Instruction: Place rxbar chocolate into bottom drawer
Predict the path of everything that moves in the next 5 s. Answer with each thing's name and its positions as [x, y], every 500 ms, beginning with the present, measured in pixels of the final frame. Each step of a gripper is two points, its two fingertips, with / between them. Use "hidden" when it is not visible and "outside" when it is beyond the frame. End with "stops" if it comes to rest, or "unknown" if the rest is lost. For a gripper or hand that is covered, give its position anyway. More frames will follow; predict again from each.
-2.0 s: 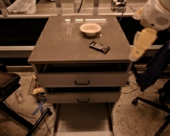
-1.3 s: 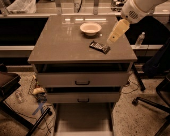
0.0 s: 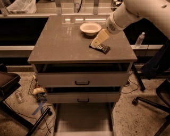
black rxbar chocolate bar: [100, 48] [100, 48] [100, 48] [100, 48] [100, 48] [100, 48] [97, 49] [99, 46] [106, 42] [113, 43] [112, 59]
robot gripper with yellow fingers: [93, 47]/[93, 44] [90, 50]/[90, 47] [88, 53]/[89, 50] [87, 56]/[89, 52] [86, 56]/[89, 52] [87, 56]/[89, 52] [91, 51]/[92, 47] [92, 47]/[93, 44] [98, 43]/[100, 39] [105, 43]/[107, 39] [103, 59]/[109, 53]

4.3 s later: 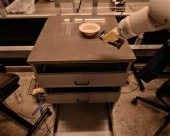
black rxbar chocolate bar: [112, 40] [112, 53] [119, 71] [124, 84] [120, 88] [115, 95] [114, 102] [111, 112] [109, 120] [106, 120] [98, 121]
robot gripper with yellow fingers: [104, 40]/[106, 36] [105, 53]/[109, 48] [111, 71]/[117, 64] [117, 84]/[123, 77] [113, 88]/[119, 80] [108, 95]/[115, 87] [108, 102]/[114, 95] [106, 113]/[112, 106] [104, 119]/[109, 113] [101, 119]/[106, 114] [93, 120]/[98, 115]

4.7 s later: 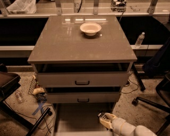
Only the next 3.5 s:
black rxbar chocolate bar: [105, 120] [94, 121] [87, 124] [81, 127] [79, 128] stops
robot gripper with yellow fingers: [100, 119]/[105, 114] [90, 120]/[95, 115] [83, 123]/[88, 118] [77, 126]/[82, 122] [75, 128]/[81, 124] [75, 128]/[80, 124] [73, 129]/[83, 124] [71, 131]/[86, 123]

